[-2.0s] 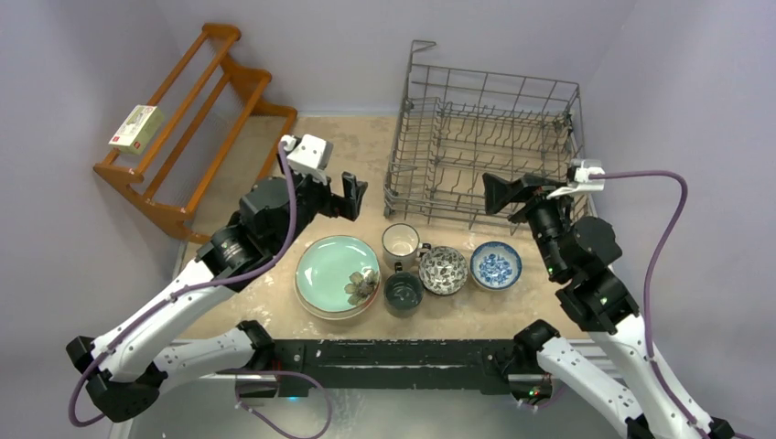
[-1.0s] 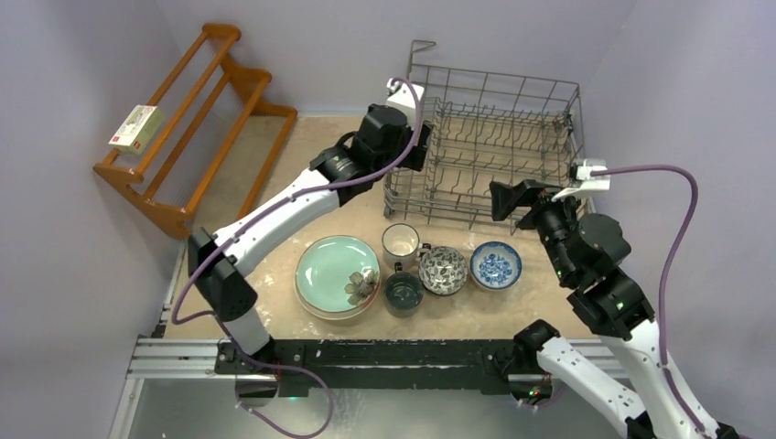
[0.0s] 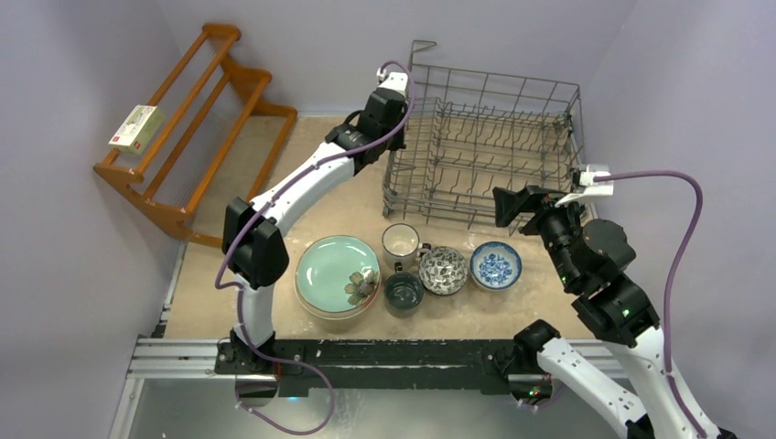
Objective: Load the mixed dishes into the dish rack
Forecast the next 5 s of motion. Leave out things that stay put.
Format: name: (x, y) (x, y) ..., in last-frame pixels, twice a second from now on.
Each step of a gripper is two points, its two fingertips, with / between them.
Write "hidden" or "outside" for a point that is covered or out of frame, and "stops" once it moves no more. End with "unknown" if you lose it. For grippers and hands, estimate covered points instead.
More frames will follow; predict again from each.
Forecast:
grey wire dish rack: (484, 149) (476, 151) (458, 154) (436, 152) (426, 152) (419, 152) (412, 151) (403, 151) stops
robot's left gripper: (395, 133)/(397, 133) (387, 130)/(389, 130) (361, 132)/(362, 132) (338, 134)/(339, 134) (324, 138)/(326, 138) (323, 139)/(325, 139) (315, 140)/(317, 140) (305, 147)/(306, 147) (290, 141)/(307, 139) (270, 145)/(304, 139) (278, 168)/(314, 165)
robot's right gripper: (496, 186)/(536, 186) (477, 184)/(516, 186) (487, 180)/(527, 190) (507, 191)/(544, 205) (513, 193)/(543, 207) (513, 199)/(526, 205) (513, 196)/(514, 197) (505, 188)/(506, 188) (499, 183)/(511, 188) (504, 173)/(533, 187) (500, 189)/(533, 204)

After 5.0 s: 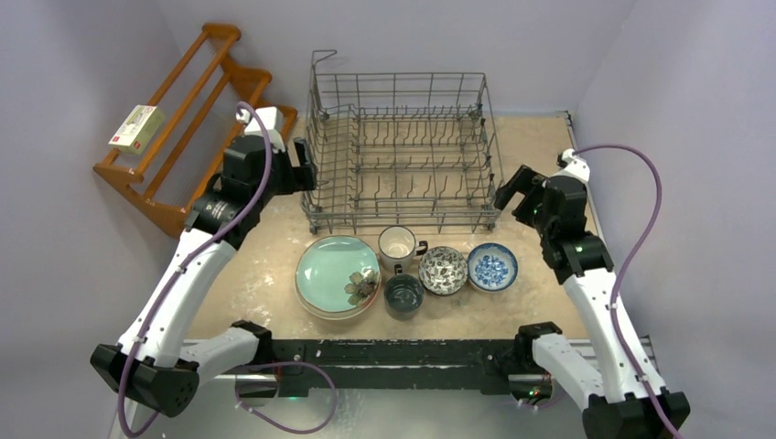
blue and white floral bowl: (492, 267) (492, 267) (492, 267) (488, 266) (482, 263) (481, 261) (483, 251) (486, 238) (473, 238) (452, 236) (436, 236)
robot's left gripper: (280, 170)/(315, 168) (315, 190)/(347, 196) (325, 195)/(356, 203) (331, 198)/(362, 208) (332, 198)/(363, 210) (332, 198)/(363, 210) (333, 199)/(364, 211) (337, 199)/(368, 210) (356, 203)/(383, 214) (370, 215)/(394, 225) (380, 228)/(402, 233)
robot's right gripper: (500, 191)/(533, 206) (509, 223)/(540, 244) (505, 246)/(530, 263) (492, 266)/(512, 274) (501, 275)/(503, 276) (504, 271)/(504, 271) (503, 262)/(503, 262) (510, 244)/(510, 244) (503, 240)/(503, 240) (480, 234)/(480, 234) (456, 231)/(456, 231)

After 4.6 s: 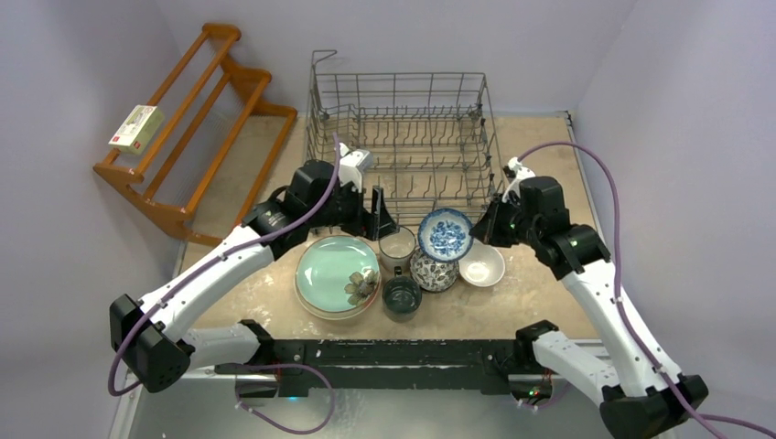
blue and white floral bowl: (446, 235) (433, 236) (419, 237) (410, 238) (406, 240) (395, 236) (386, 227) (389, 224) (394, 217) stops
robot's left gripper: (375, 219)/(398, 228) (384, 230)/(405, 235) (389, 238)/(403, 240) (396, 240)/(398, 240) (390, 241)/(392, 242) (381, 236)/(383, 236) (376, 222)/(377, 222) (380, 217)/(381, 218) (387, 212)/(388, 212) stops
robot's right gripper: (472, 231)/(472, 231) (448, 229)/(448, 229) (438, 225)/(438, 225) (434, 225)/(434, 225) (429, 220)/(439, 217) (419, 226)/(443, 215) (416, 233)/(435, 218) (404, 227)/(420, 214) (402, 227)/(414, 216) stops

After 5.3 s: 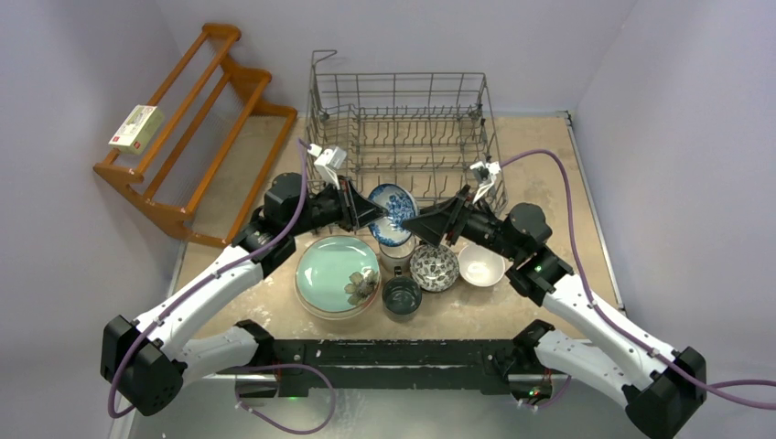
blue and white floral bowl: (393, 215) (393, 201) (400, 176) (428, 150) (473, 131) (469, 145) (467, 157) (469, 164) (469, 168) stops
robot's left gripper: (385, 210)/(387, 211) (373, 202)/(387, 207) (342, 171)/(366, 174) (321, 179)/(347, 182) (321, 198)/(347, 202) (316, 201)/(342, 206) stops
robot's right gripper: (403, 221)/(411, 213) (403, 208)/(414, 200) (404, 180)/(421, 175) (421, 156)/(447, 153) (458, 138)/(486, 136) (459, 150)/(486, 144) (458, 162)/(482, 153) (456, 168)/(479, 161) (454, 172)/(477, 167) stops

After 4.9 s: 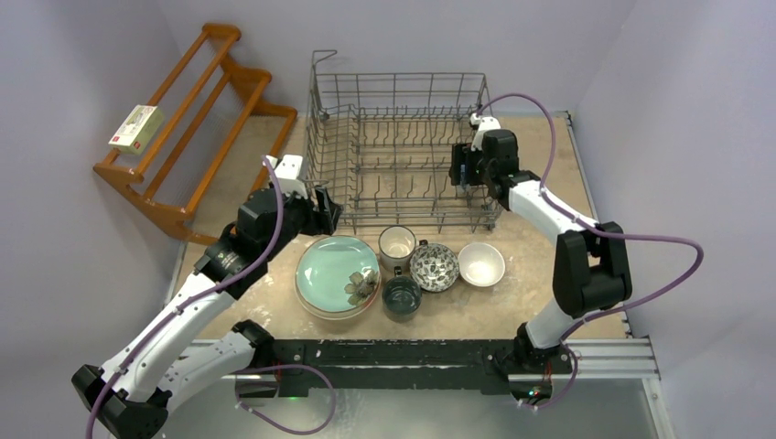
black and white patterned bowl: (434, 267) (434, 267) (434, 267) (434, 267) (434, 267) (434, 267) (434, 267) (434, 267) (433, 266) (431, 263) (436, 247)
robot's right gripper: (450, 173)/(476, 169) (455, 167)/(488, 165) (473, 146)/(509, 150) (484, 161)/(520, 169) (478, 202)/(508, 207) (452, 251)/(471, 253) (454, 259)/(466, 261) (452, 261)/(460, 262) (453, 262)/(455, 262) (455, 263)/(455, 263) (461, 246)/(461, 246)

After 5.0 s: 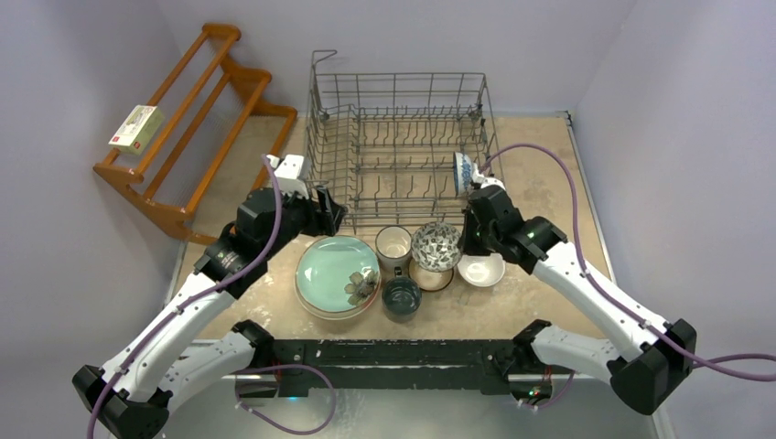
black and white patterned bowl: (436, 246) (398, 257) (379, 263) (374, 259) (371, 254) (370, 249) (366, 239) (370, 233) (373, 231) stops
robot's left gripper: (320, 203)/(345, 208) (342, 211)/(364, 216) (342, 234)/(363, 240) (340, 244)/(357, 248) (347, 248)/(356, 251) (351, 246)/(353, 247) (354, 236)/(356, 237) (362, 228)/(363, 229) (367, 225)/(368, 225) stops
robot's right gripper: (460, 244)/(461, 244) (421, 247)/(421, 247) (400, 250)/(400, 250) (395, 244)/(395, 244) (392, 240)/(392, 240) (392, 237)/(392, 237) (373, 239)/(403, 227) (376, 241)/(403, 229) (378, 237)/(400, 229) (377, 234)/(395, 226) (376, 232)/(391, 224)

